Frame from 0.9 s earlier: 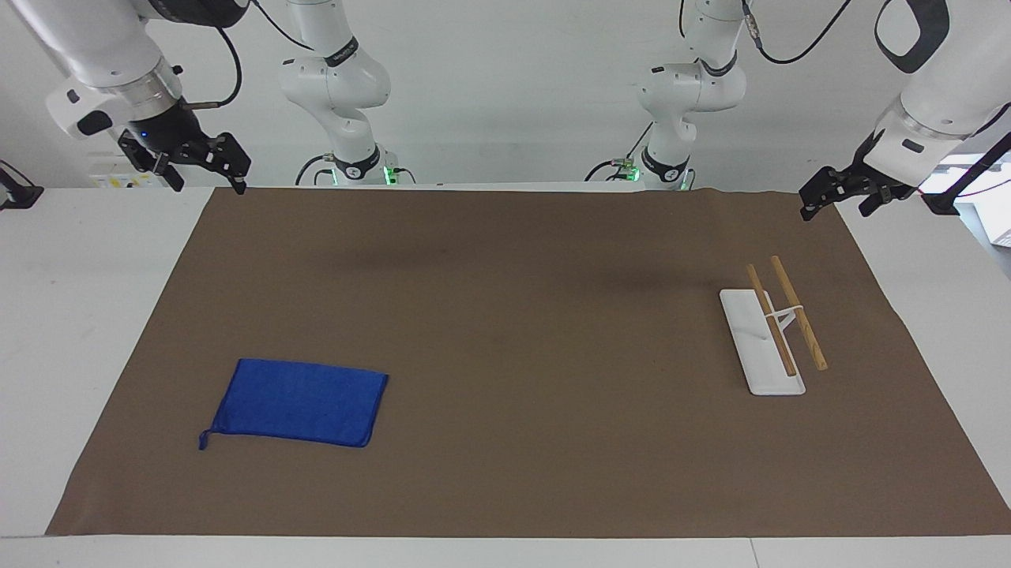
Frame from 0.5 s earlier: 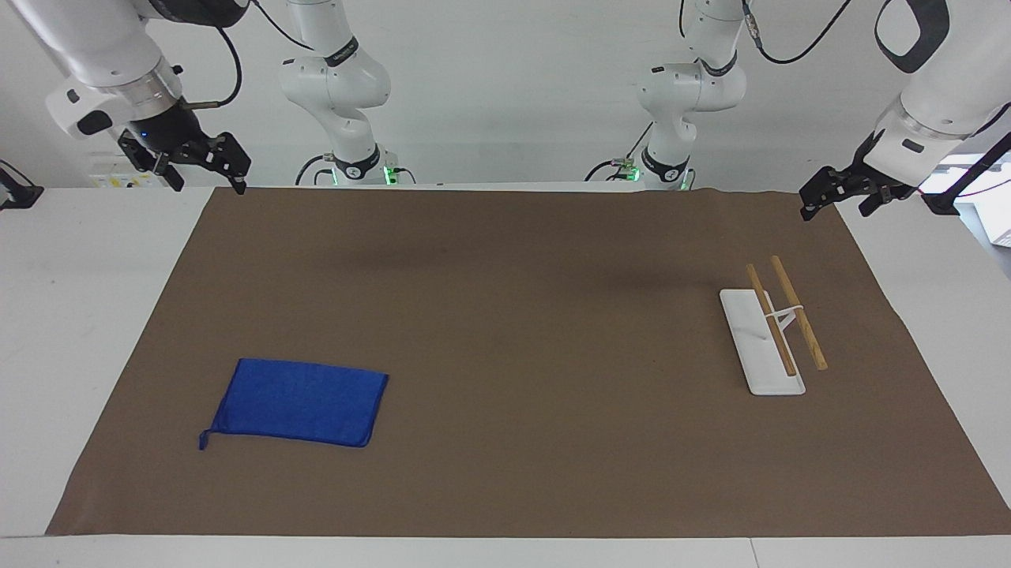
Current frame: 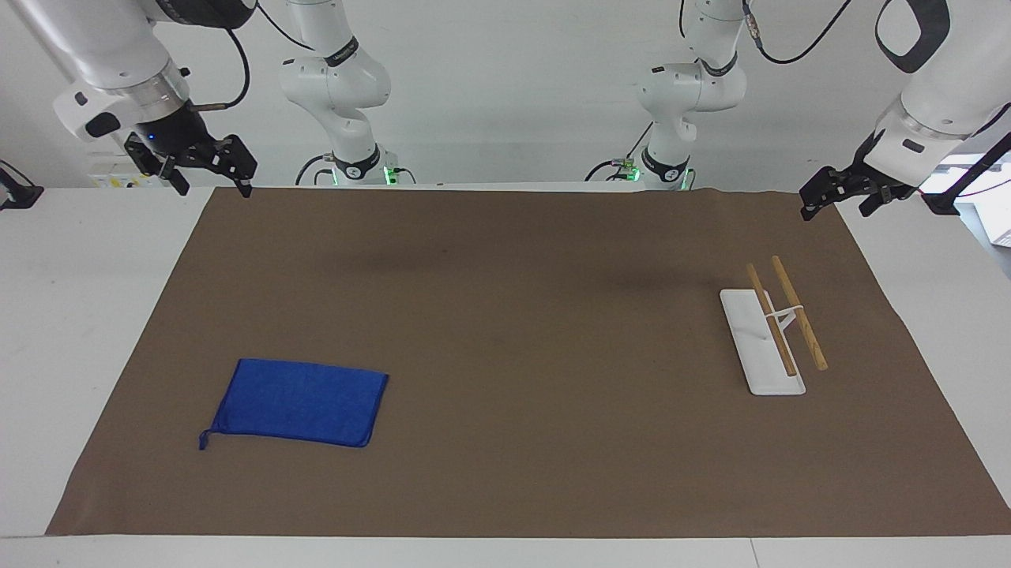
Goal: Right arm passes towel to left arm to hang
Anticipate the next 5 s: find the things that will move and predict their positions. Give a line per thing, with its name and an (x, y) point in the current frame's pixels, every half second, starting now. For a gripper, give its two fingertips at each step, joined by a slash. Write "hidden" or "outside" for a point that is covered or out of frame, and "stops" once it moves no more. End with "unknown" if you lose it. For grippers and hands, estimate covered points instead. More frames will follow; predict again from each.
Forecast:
blue towel: (300, 402) (300, 402) (300, 402) (300, 402) (300, 402) (300, 402) (304, 394) (353, 355) (470, 313) (558, 286) (586, 275)
robot's left gripper: (809, 216)/(863, 211) (809, 216)/(863, 211) (809, 216)/(863, 211) (809, 216)/(863, 211) (809, 216)/(863, 211) (808, 215)/(862, 211) (809, 214)/(862, 209) (803, 214)/(853, 204) (757, 257)/(789, 231) (674, 293)/(688, 259) (621, 302)/(633, 268)
robot's right gripper: (187, 191)/(245, 193) (221, 292)/(276, 291) (259, 359)/(307, 358) (273, 375)/(314, 374) (276, 378)/(316, 377) (285, 379)/(312, 378) (298, 372)/(300, 372) (335, 322)/(337, 322) (465, 285)/(466, 286) (556, 261)/(557, 261) (587, 251)/(588, 252)

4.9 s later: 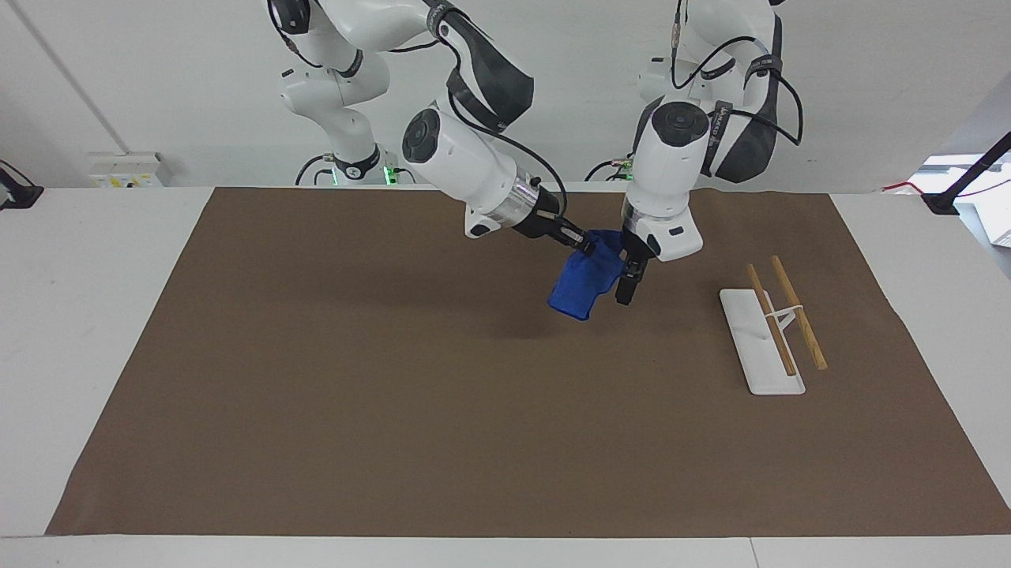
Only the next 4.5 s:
blue towel: (586, 275) (583, 276) (583, 276) (625, 295) (676, 295) (746, 302) (797, 319) (785, 327) stops
robot's left gripper: (624, 303)/(636, 268) (621, 297)/(628, 278) (623, 288)/(623, 288) (662, 285)/(662, 285) (716, 279)/(717, 279) (832, 288)/(833, 287) (879, 303)/(879, 303) (859, 312)/(871, 298) (893, 267)/(919, 243) (839, 219)/(886, 205)
robot's right gripper: (587, 251)/(589, 251) (585, 253)/(586, 253) (585, 253)/(586, 254) (579, 252)/(589, 257) (491, 295)/(532, 301) (355, 331)/(403, 337) (251, 279)/(305, 286) (213, 225)/(270, 231) (208, 209)/(264, 213) (212, 198)/(270, 201)

